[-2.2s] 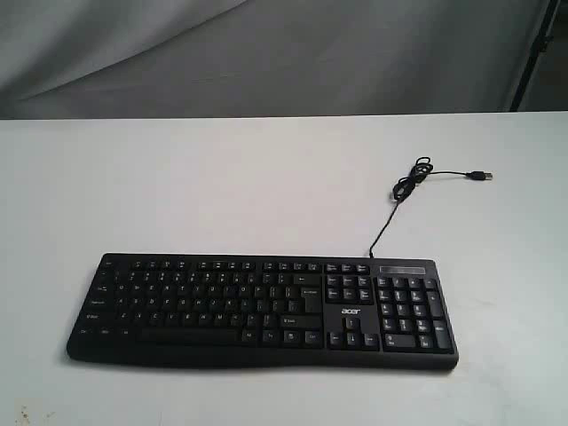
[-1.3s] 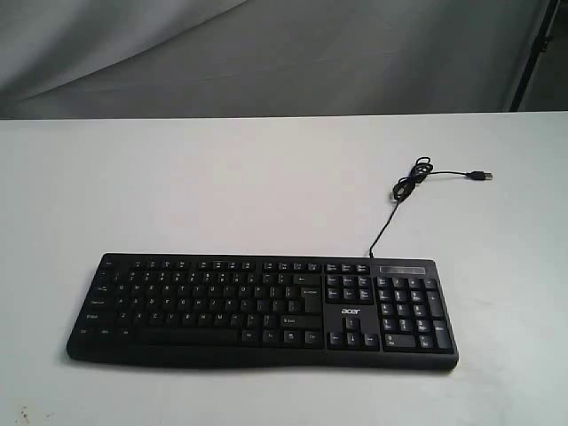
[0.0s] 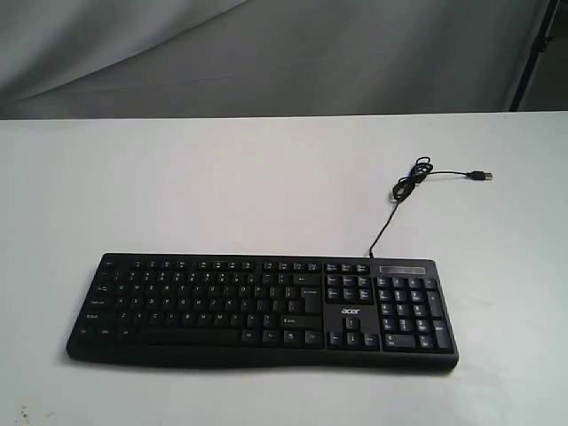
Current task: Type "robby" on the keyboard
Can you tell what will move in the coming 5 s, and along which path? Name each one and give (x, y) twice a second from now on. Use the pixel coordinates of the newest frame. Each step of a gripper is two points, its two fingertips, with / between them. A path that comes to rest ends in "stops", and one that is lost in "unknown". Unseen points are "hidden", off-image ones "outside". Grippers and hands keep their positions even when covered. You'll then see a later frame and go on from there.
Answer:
robot's right gripper: outside outside (372, 66)/(372, 66) (162, 230)/(162, 230) (153, 233)/(153, 233) (151, 266)/(151, 266) (155, 272)/(155, 272) (157, 273)/(157, 273) (157, 267)/(157, 267) (157, 273)/(157, 273) (157, 276)/(157, 276)

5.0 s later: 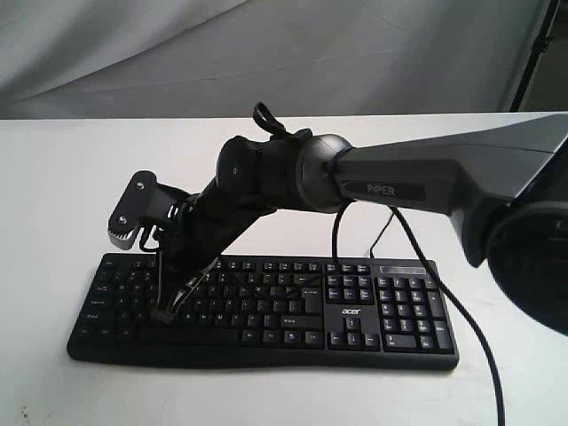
robot's right gripper: (157, 276)/(157, 276) (158, 279)/(158, 279) (158, 279)/(158, 279) (159, 284)/(159, 284) (192, 268)/(192, 268) (223, 264)/(223, 264) (235, 273)/(235, 273) (237, 280)/(237, 280) (236, 282)/(236, 282) (236, 288)/(236, 288) (212, 277)/(212, 277)

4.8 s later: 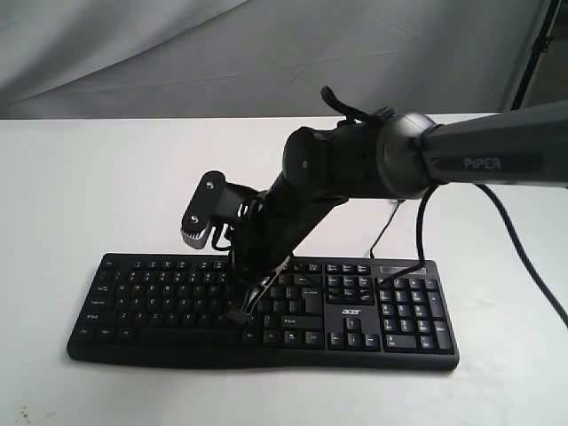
robot's right gripper: (232, 279)/(232, 279) (181, 294)/(181, 294) (171, 305)/(171, 305) (173, 306)/(173, 306) (176, 312)/(176, 312) (178, 315)/(178, 315) (173, 298)/(173, 298) (175, 302)/(175, 302) (180, 313)/(180, 313) (181, 277)/(181, 277) (187, 274)/(187, 274)

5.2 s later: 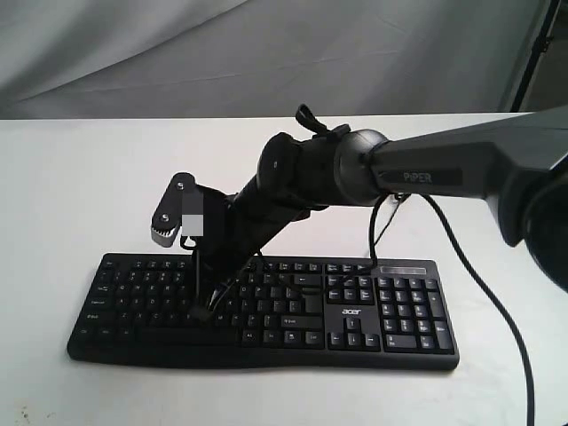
robot's right gripper: (189, 279)/(189, 279) (189, 285)/(189, 285) (189, 287)/(189, 287) (192, 235)/(192, 235) (226, 202)/(226, 202) (355, 147)/(355, 147) (454, 125)/(454, 125) outside outside outside outside

